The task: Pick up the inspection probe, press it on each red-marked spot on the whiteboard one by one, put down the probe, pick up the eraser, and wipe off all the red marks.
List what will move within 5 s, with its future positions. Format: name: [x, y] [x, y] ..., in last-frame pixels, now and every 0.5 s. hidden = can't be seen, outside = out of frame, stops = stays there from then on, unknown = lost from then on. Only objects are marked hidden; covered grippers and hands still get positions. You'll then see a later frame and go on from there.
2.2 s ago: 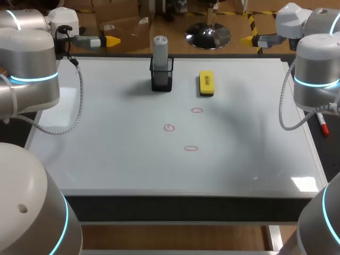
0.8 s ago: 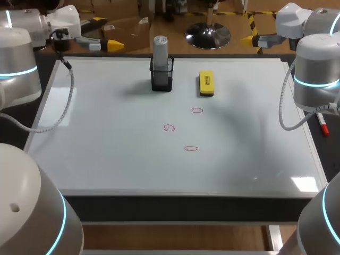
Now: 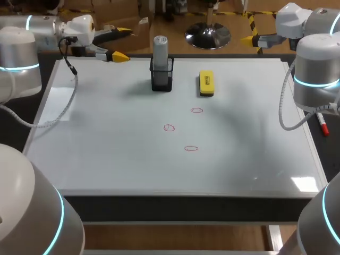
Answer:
gray cylindrical inspection probe: [160, 61] [160, 61] [160, 61] [160, 61] [161, 60] [161, 57] [161, 50] [162, 41] [158, 32] [134, 33] [115, 39]
robot's left gripper: [130, 42] [145, 46] [158, 47] [167, 46] [170, 47] [168, 46] [167, 40] [169, 29] [165, 19] [141, 21] [120, 27]

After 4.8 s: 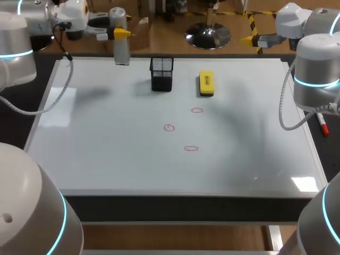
gray cylindrical inspection probe: [120, 36] [108, 43] stops
robot's left gripper: [127, 24] [115, 31] stops
robot's right gripper: [258, 29] [258, 29] [258, 29] [252, 32] [248, 42] [242, 48] [242, 48] [237, 55] [230, 64] [220, 70] [220, 75]

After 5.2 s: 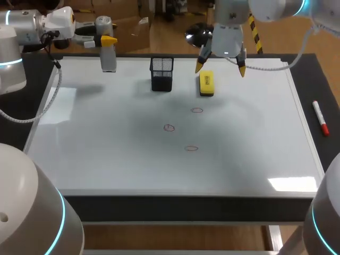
gray cylindrical inspection probe: [106, 44] [106, 44] [106, 44] [106, 44] [106, 44] [106, 44] [106, 44] [106, 44] [106, 44] [107, 45] [113, 54]
yellow whiteboard eraser: [207, 83] [207, 83] [207, 83] [207, 83] [207, 82] [208, 80] [234, 80] [262, 91] [269, 97] [275, 102] [275, 102]
robot's left gripper: [113, 32] [113, 32] [113, 32] [113, 32] [113, 32] [113, 32] [113, 32] [113, 32] [113, 32] [113, 32] [119, 42]
robot's right gripper: [220, 75] [214, 78] [212, 80] [209, 82] [207, 84] [210, 78] [236, 77] [264, 90] [276, 100] stops

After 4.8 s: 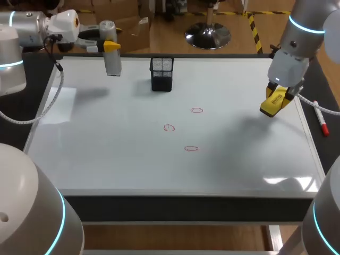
gray cylindrical inspection probe: [110, 48] [117, 63] [132, 83] [147, 96] [158, 100] [165, 103] [167, 104] [162, 106] [153, 107] [144, 109] [124, 114]
robot's left gripper: [117, 37] [123, 52] [139, 72] [155, 85] [167, 88] [173, 91] [175, 93] [176, 94] [174, 92] [157, 94] [132, 101]

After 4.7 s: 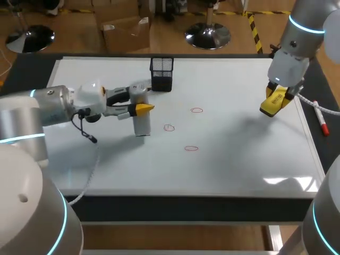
gray cylindrical inspection probe: [140, 109] [114, 117] [92, 123] [83, 124] stops
yellow whiteboard eraser: [275, 102] [275, 102] [275, 102] [273, 102] [253, 104] [214, 109] [191, 113] [169, 117] [160, 121] [160, 123] [162, 124]
robot's left gripper: [148, 96] [121, 105] [94, 110] [88, 111] stops
robot's right gripper: [277, 101] [277, 101] [277, 101] [277, 101] [259, 104] [216, 106] [182, 109] [163, 115] [160, 120] [159, 122] [162, 123]

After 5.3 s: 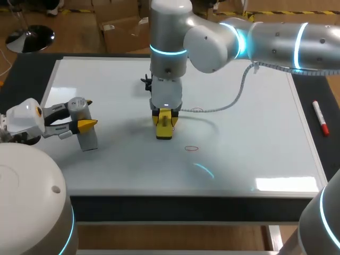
gray cylindrical inspection probe: [83, 124] [83, 124] [83, 124] [83, 124] [83, 124] [83, 124] [83, 124] [86, 123] [100, 118] [114, 112] [125, 108]
yellow whiteboard eraser: [165, 124] [176, 124] [184, 120] [212, 109] [249, 107] [270, 116] [276, 117] stops
robot's left gripper: [88, 111] [88, 111] [88, 111] [88, 111] [88, 111] [88, 111] [88, 111] [88, 111] [88, 111] [109, 105] [138, 94]
robot's right gripper: [166, 123] [177, 123] [186, 118] [213, 105] [254, 105] [275, 114] [279, 115] stops

